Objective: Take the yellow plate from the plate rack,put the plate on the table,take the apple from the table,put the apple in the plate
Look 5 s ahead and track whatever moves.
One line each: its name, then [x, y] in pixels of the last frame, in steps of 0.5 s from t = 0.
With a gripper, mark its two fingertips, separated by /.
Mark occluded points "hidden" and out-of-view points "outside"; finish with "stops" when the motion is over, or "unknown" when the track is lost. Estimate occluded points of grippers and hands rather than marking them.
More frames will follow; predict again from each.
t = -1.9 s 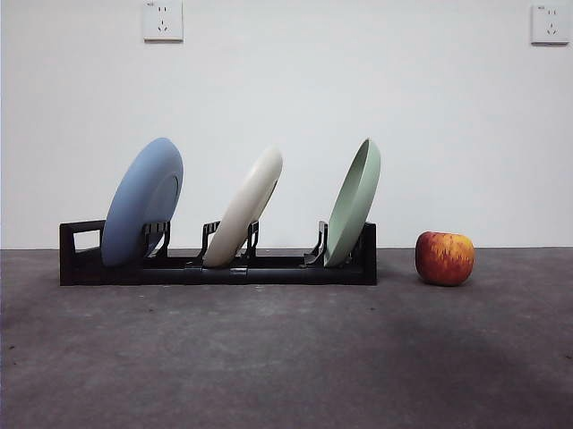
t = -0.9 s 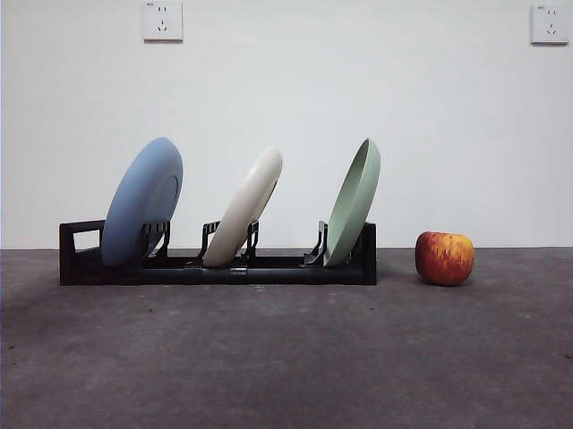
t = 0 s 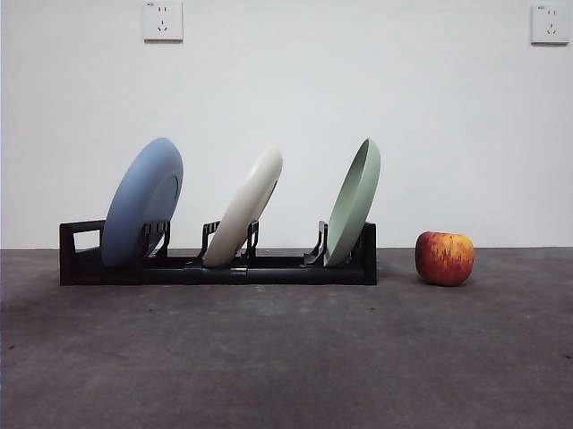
pale yellow plate: [244, 207] [244, 207] [244, 207] [244, 206] [245, 191] [247, 112] [199, 57] [226, 183] [217, 272] [220, 305] [224, 327]
left gripper: outside [197, 49]/[240, 6] [239, 162]/[284, 152] [257, 184]/[278, 180] [262, 176]/[268, 176] [252, 86]/[258, 86] [196, 7]/[202, 9] [222, 178]/[226, 186] [206, 291]/[208, 304] [211, 330]/[211, 348] [220, 357]/[221, 386]

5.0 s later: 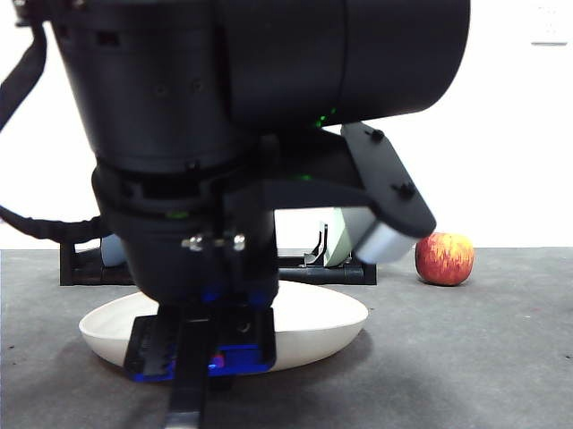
red and yellow apple: [444, 258] [444, 258] [444, 258] [444, 258] [444, 258] [444, 258] [445, 258] [441, 215] [392, 133] [307, 223] [265, 280]
left gripper: [218, 357]/[220, 385] [249, 348]/[251, 395] [310, 239]/[328, 229] outside outside outside outside outside outside outside outside
right gripper: outside outside outside [486, 73]/[559, 111] [433, 139]/[498, 162] [417, 218]/[480, 230] [418, 250]/[475, 257] [414, 209]/[468, 217] [363, 122]/[423, 138] [275, 214]/[337, 219] [232, 273]/[295, 269]

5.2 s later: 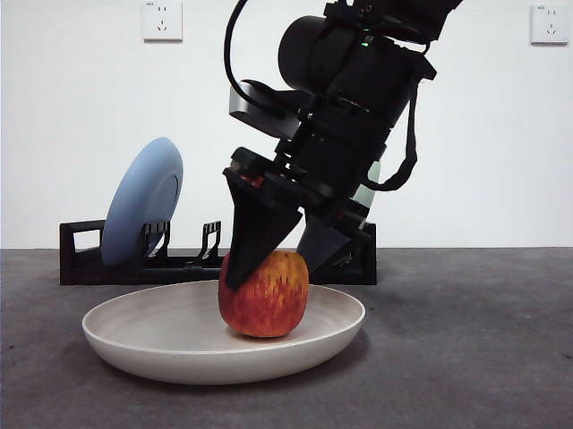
right gripper: [231, 288]/[295, 280] [233, 202]/[315, 226] [255, 73]/[334, 130] outside outside outside outside outside outside outside outside

